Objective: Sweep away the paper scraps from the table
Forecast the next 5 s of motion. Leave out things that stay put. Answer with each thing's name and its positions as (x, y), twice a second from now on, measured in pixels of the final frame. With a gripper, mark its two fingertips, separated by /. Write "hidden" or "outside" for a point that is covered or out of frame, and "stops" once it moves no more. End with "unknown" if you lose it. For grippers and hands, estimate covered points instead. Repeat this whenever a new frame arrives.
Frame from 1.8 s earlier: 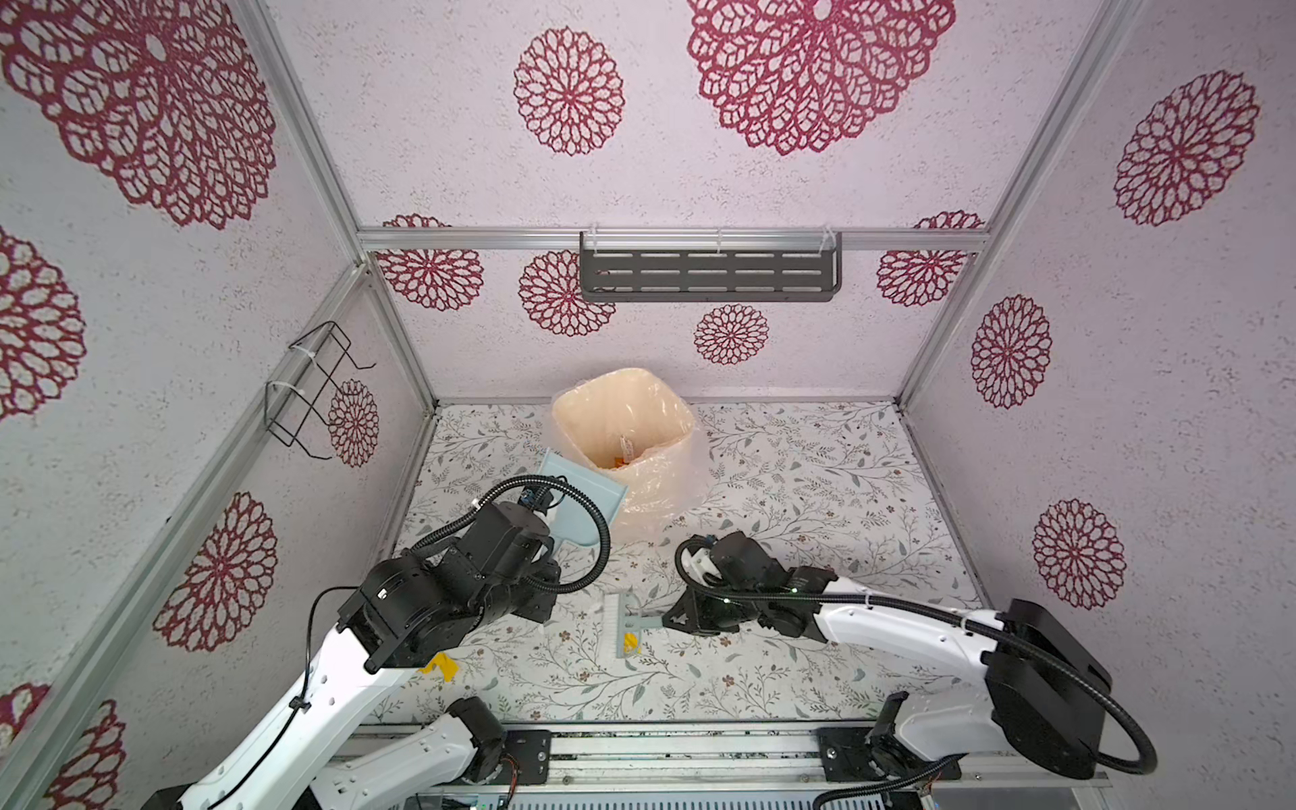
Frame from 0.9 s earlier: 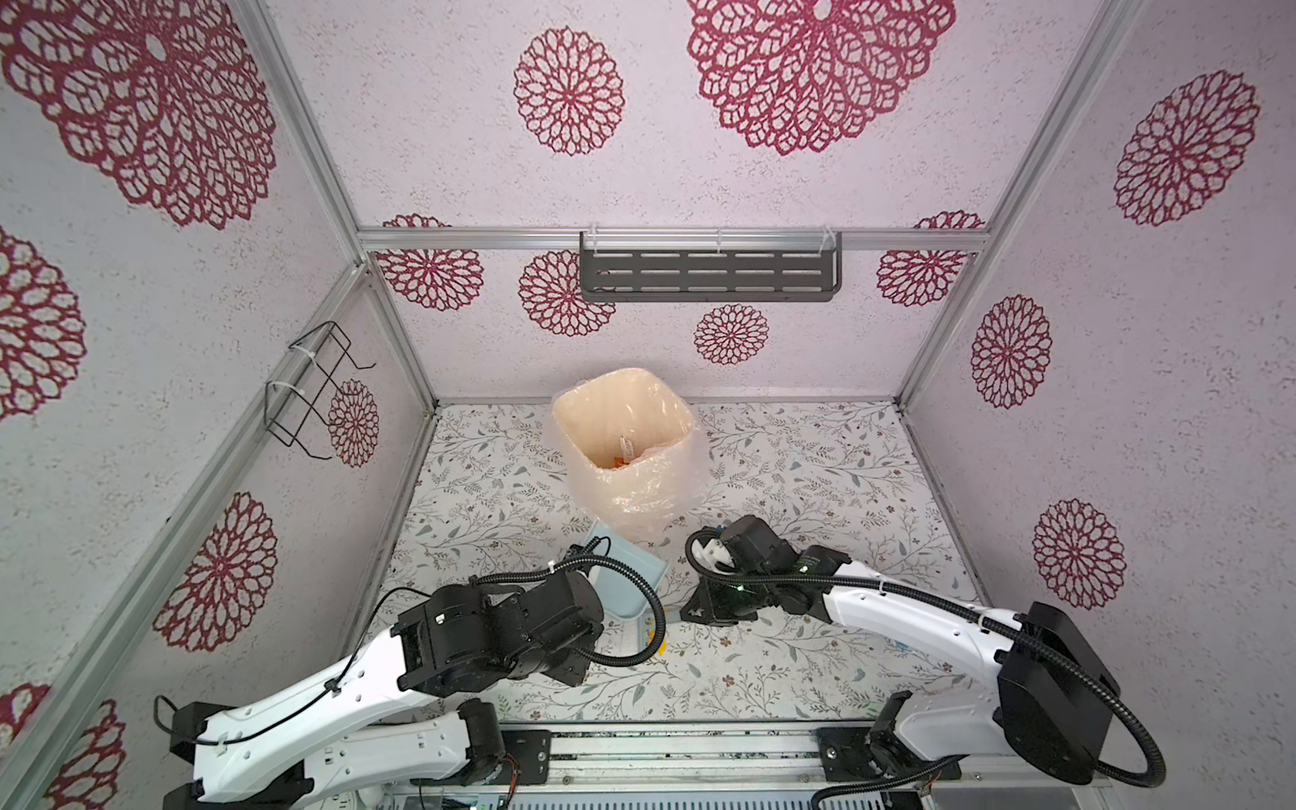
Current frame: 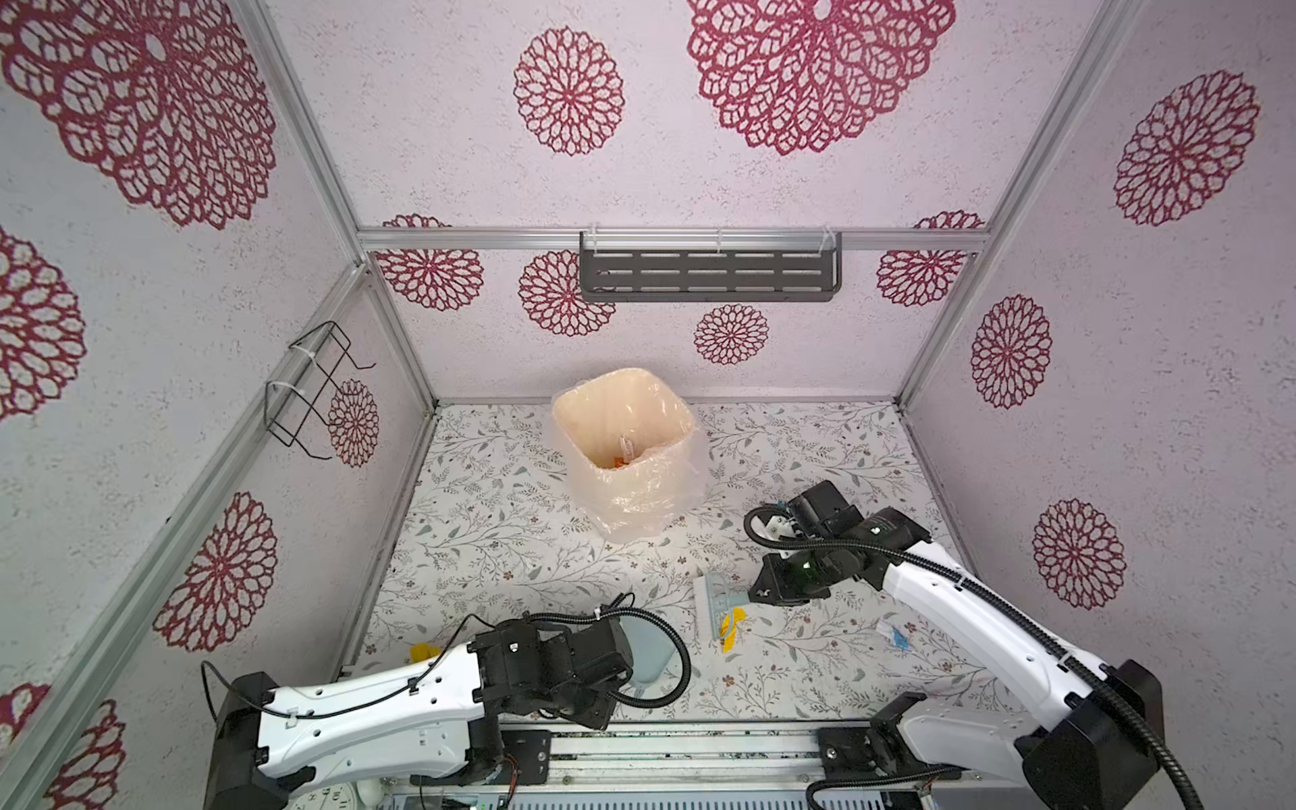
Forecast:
light blue dustpan: (640, 652) (664, 672) (682, 666) (688, 666) (690, 661) (696, 649) (690, 561) (610, 467) (593, 421) hidden hidden
light blue hand brush: (719, 605) (765, 585) (769, 582) (747, 593) (713, 610) (752, 562) (774, 567) (769, 576) (763, 586) (761, 593) (761, 597)
yellow paper scrap: (731, 628) (731, 628) (730, 627) (725, 630) (699, 654) (704, 643) (702, 564) (620, 479) (595, 433) hidden hidden
robot's left gripper: (600, 704)/(611, 708) (616, 720)/(627, 725) (635, 705)/(645, 711) (643, 705)/(653, 711) (649, 699)/(659, 705) (651, 692)/(660, 698) (647, 616)/(658, 622) (574, 529)/(586, 531) (552, 466)/(564, 470) (536, 439)/(546, 447) (560, 428)/(564, 439)
robot's right gripper: (752, 597)/(756, 597) (786, 582)/(790, 581) (779, 575)/(783, 573) (753, 589)/(757, 587) (716, 598)/(719, 596) (774, 556)/(778, 555) (796, 574)/(800, 574) (793, 577)/(797, 577) (790, 586)/(794, 586) stops

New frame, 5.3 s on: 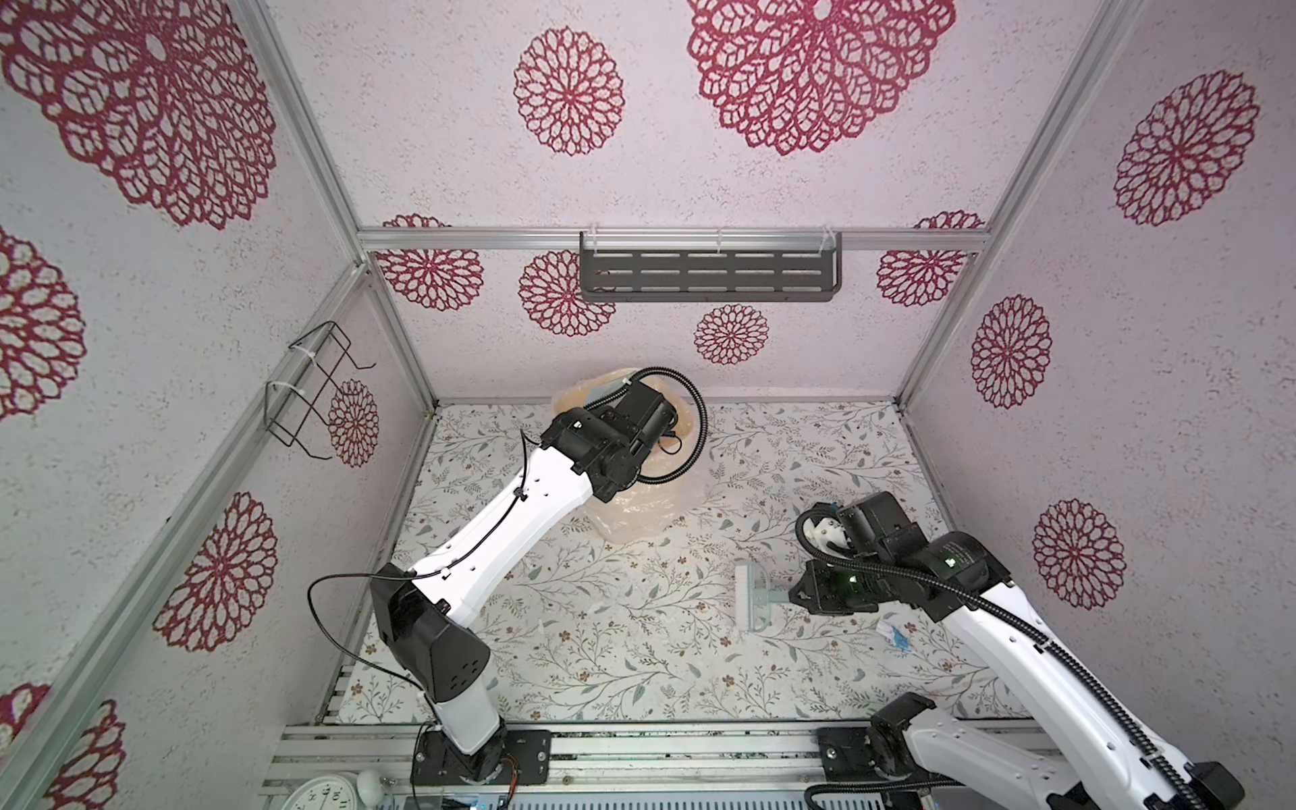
light blue dustpan: hidden hidden (711, 421) (767, 531) (761, 584) (740, 620) (713, 648) (716, 652) (724, 635) stops
light blue hand brush: (763, 597) hidden hidden hidden hidden (907, 655) (858, 644) (806, 616) (822, 593) (806, 593) (785, 602)
blue and white paper scrap: (893, 634) (893, 634) (893, 634) (893, 634) hidden hidden hidden (782, 606) (778, 603) (778, 604) (746, 630)
robot's left gripper: (558, 428)/(561, 439) (561, 408)/(568, 419) (648, 460)/(658, 469) (719, 570)/(727, 579) (719, 620)/(727, 628) (685, 656)/(693, 664) (668, 682)/(676, 689) (669, 688)/(678, 695) (687, 658)/(695, 665) stops
robot's right gripper: (793, 597)/(796, 597) (816, 580)/(820, 580) (898, 574)/(903, 575) (935, 611)/(940, 612) (927, 638)/(932, 640) (898, 638)/(903, 640) (852, 629)/(856, 630) (815, 605)/(820, 605) (823, 571)/(827, 570) (813, 580)/(816, 579) (781, 592)/(785, 590)

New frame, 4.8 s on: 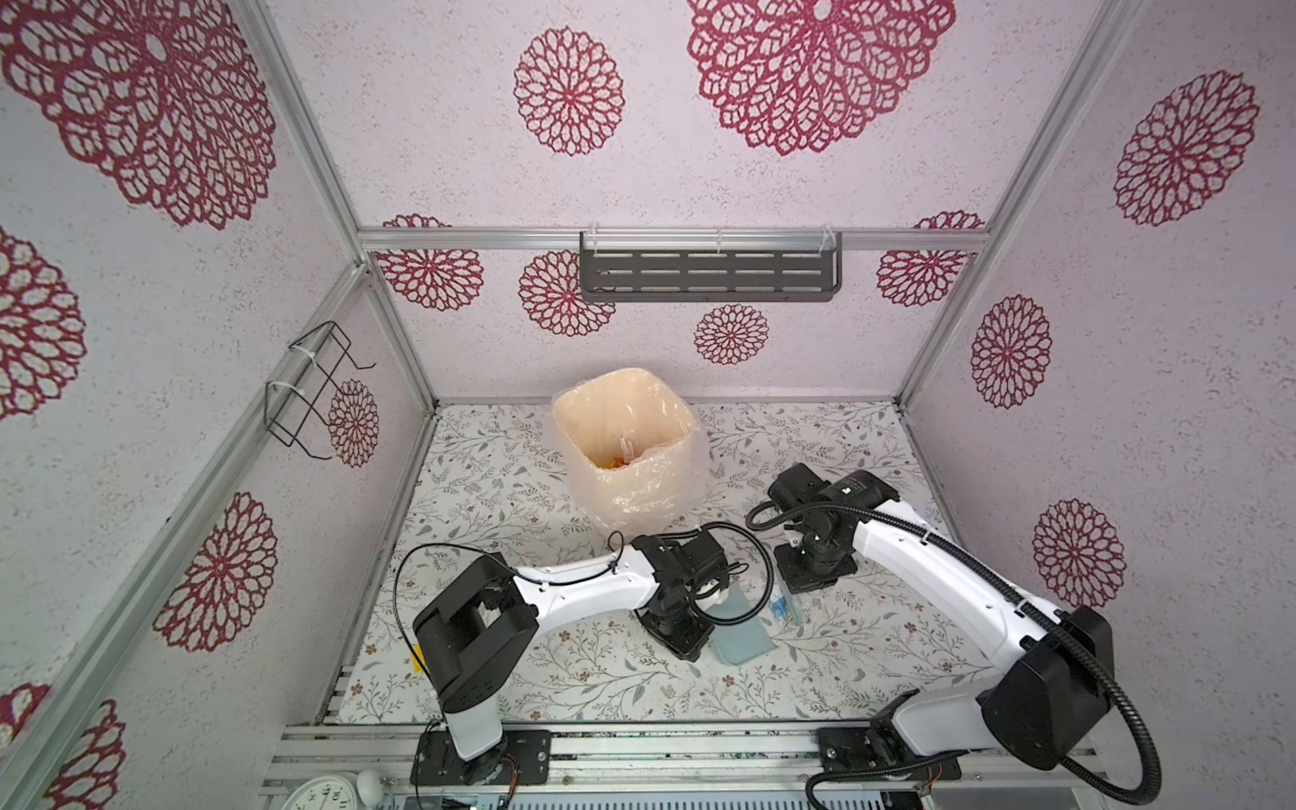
light blue dustpan: (733, 630) (733, 632) (713, 625) (644, 604) (601, 601) (608, 611) (645, 634) (682, 658) (686, 664) (684, 662) (688, 648)
light blue hand brush: (792, 601) (775, 603) (748, 607) (688, 642) (653, 677) (684, 674) (734, 644) (784, 614) (788, 618) (753, 632) (765, 611)
blue and white paper scrap: (778, 605) (699, 666) (652, 703) (653, 703) (661, 701) (680, 687) (706, 670) (731, 652) (731, 652) (729, 652) (719, 640)
robot's left gripper: (688, 653)/(695, 658) (689, 651)/(696, 656) (678, 644)/(684, 647) (610, 636)/(617, 638) (562, 634)/(570, 634) (573, 636)/(580, 636) (616, 663)/(622, 664) (651, 689)/(657, 690) stops
robot's right gripper: (799, 585)/(802, 584) (763, 595)/(767, 594) (768, 594)/(772, 593) (711, 638)/(714, 636) (669, 668)/(672, 666) (709, 656)/(713, 655) (756, 618)/(760, 617) (795, 608)/(799, 607) (796, 616)/(801, 614) (761, 625)/(765, 624) (729, 621)/(733, 620)

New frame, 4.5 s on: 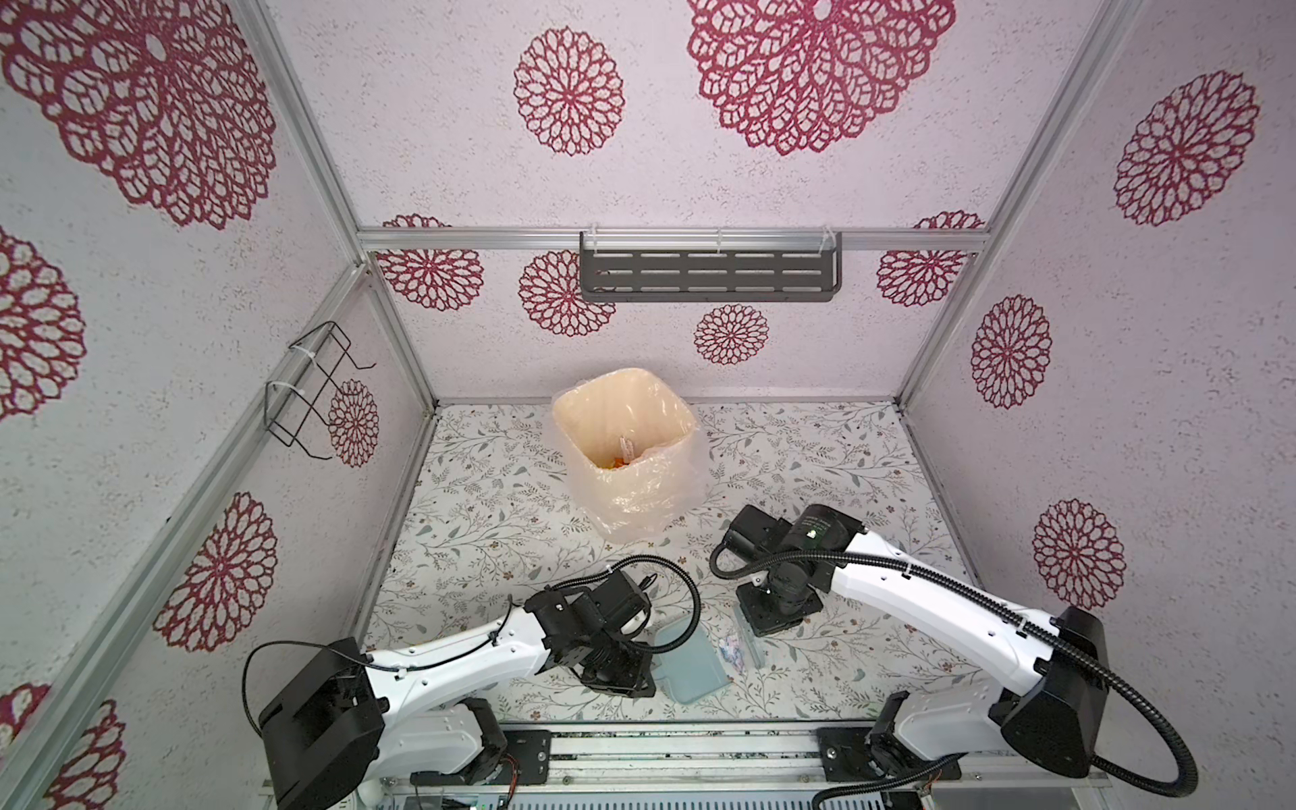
light blue dustpan: (684, 662) (688, 648) (691, 634) (684, 593) (644, 511) (577, 432) (583, 405) (603, 411) (612, 415) hidden (548, 417)
light blue hand brush: (753, 632) (765, 611) (777, 590) (787, 575) (791, 573) (788, 577) (785, 581) (784, 585) (782, 591) (763, 595) (651, 606)
blue and white paper scrap: (729, 652) (719, 640) (709, 627) (695, 587) (657, 513) (597, 449) (599, 425) (610, 435) (620, 446) hidden hidden
robot's left gripper: (647, 693)/(653, 693) (650, 691)/(656, 692) (653, 683)/(658, 683) (657, 644)/(662, 644) (612, 556)/(617, 555) (557, 484)/(562, 481) (549, 447)/(554, 445) (575, 441)/(583, 443) (572, 445)/(578, 448) (569, 432)/(576, 435) (515, 482)/(523, 482)
robot's right gripper: (761, 625)/(765, 624) (729, 621)/(733, 620) (768, 591)/(773, 591) (808, 573)/(812, 573) (813, 574)/(817, 574) (813, 574)/(817, 575) (811, 578)/(815, 578) (812, 579)/(816, 579) (810, 586)/(814, 586) (791, 590)/(794, 591) (690, 606)/(693, 606)

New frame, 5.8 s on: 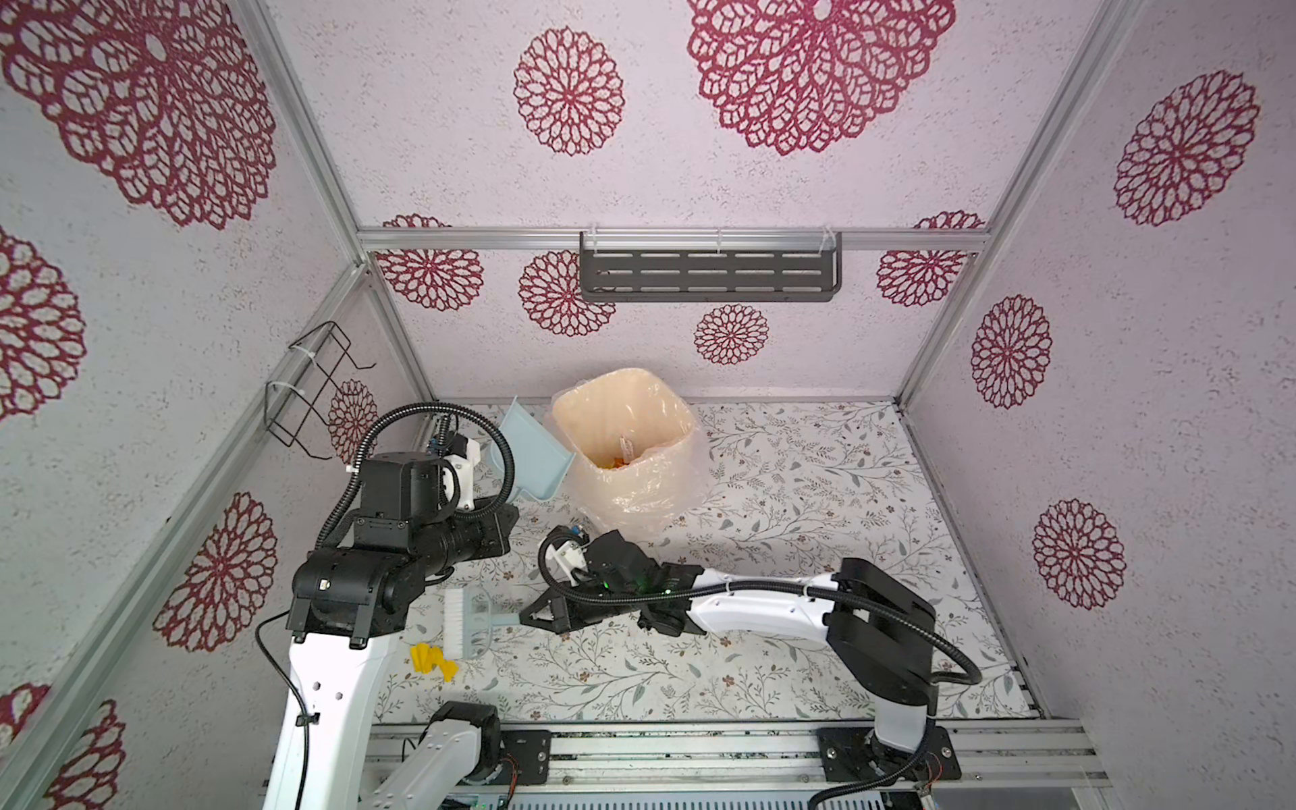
light blue dustpan: (529, 456) (531, 466) (531, 469) (529, 473) (536, 481) (553, 492) (596, 544) (632, 588) (658, 612) (676, 624) (684, 634)
light blue hand brush: (478, 622) (439, 650) (441, 649) (507, 635) (605, 617) (626, 607) (675, 619) (721, 619) (761, 598) (786, 587) (779, 597)
yellow paper scrap: (433, 660) (439, 664) (448, 664) (515, 651) (608, 643) (638, 636) (686, 630) (726, 626) (741, 623) stops
robot's left gripper: (510, 514)/(517, 512) (512, 523)/(518, 522) (511, 527)/(518, 526) (509, 529)/(516, 528) (513, 537)/(520, 536) (531, 554)/(538, 554) (560, 602)/(566, 601) (604, 637)/(610, 637) (630, 653)/(635, 652) (652, 657)/(657, 656) (653, 667)/(658, 666)
robot's right gripper: (521, 618)/(524, 617) (474, 640)/(476, 641) (462, 635)/(465, 636) (548, 624)/(550, 625) (642, 616)/(645, 617) (659, 606)/(662, 607) (692, 626)/(695, 626) (766, 621)/(770, 622) (787, 582)/(791, 582) (808, 578)/(813, 578) (790, 585)/(794, 584)

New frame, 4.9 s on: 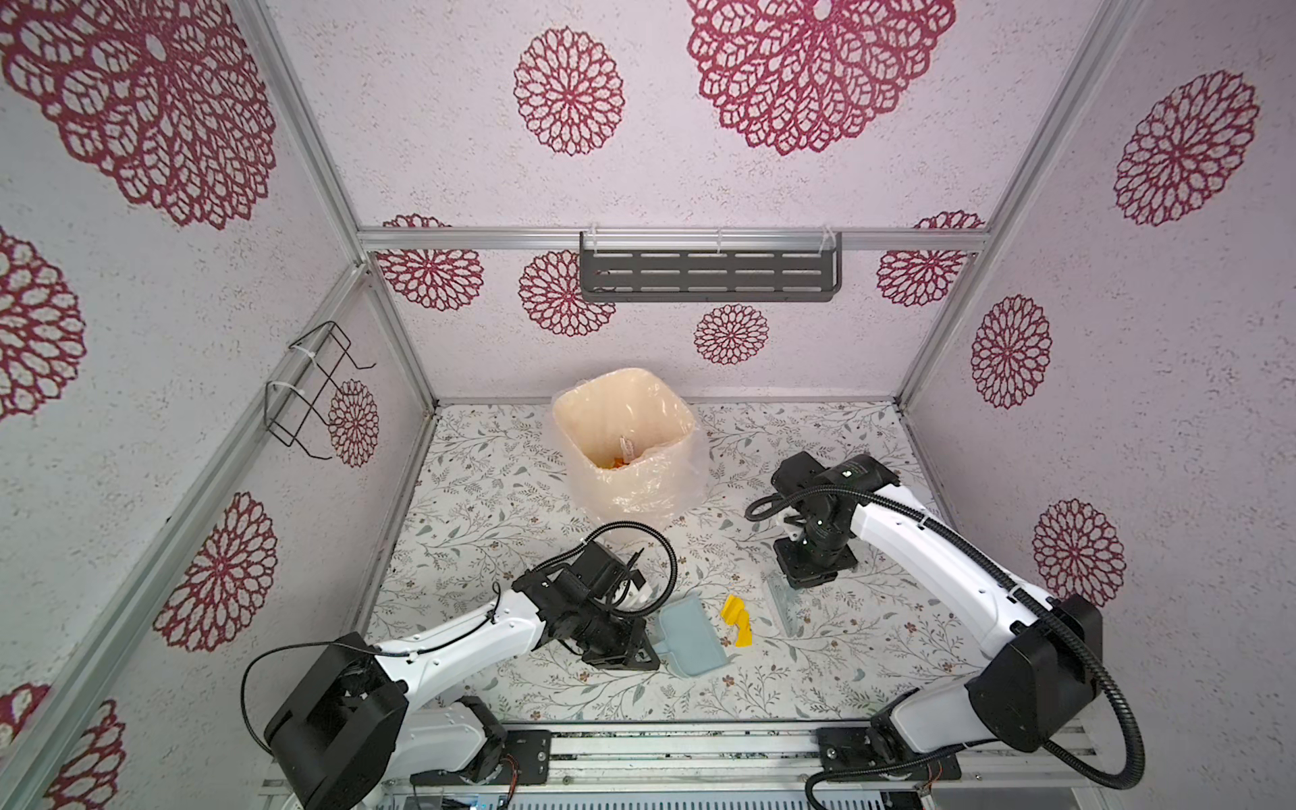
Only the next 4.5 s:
light blue dustpan: (684, 636) (684, 632) (684, 632) (687, 608) (690, 584) (666, 514) (629, 447) (596, 407) (593, 407) (607, 410)
light blue hand brush: (786, 597) (746, 598) (699, 603) (735, 591) (772, 580) (773, 573) (765, 573) (760, 578) stops
yellow paper scrap: (737, 620) (721, 625) (684, 638) (686, 615) (688, 592) (663, 524) (626, 456) (596, 415) (595, 417) (615, 431)
robot's left gripper: (653, 668)/(658, 667) (651, 664)/(655, 663) (652, 662)/(657, 662) (658, 651)/(663, 650) (652, 629)/(657, 628) (639, 583)/(644, 582) (593, 490)/(597, 487) (574, 452)/(579, 449) (568, 439)/(574, 439) (575, 449)/(582, 451)
robot's right gripper: (797, 585)/(801, 584) (763, 587)/(766, 585) (720, 589)/(724, 587) (769, 557)/(773, 556) (806, 570)/(810, 570) (801, 566)/(805, 566) (799, 565)/(803, 565) (796, 573)/(799, 573) stops

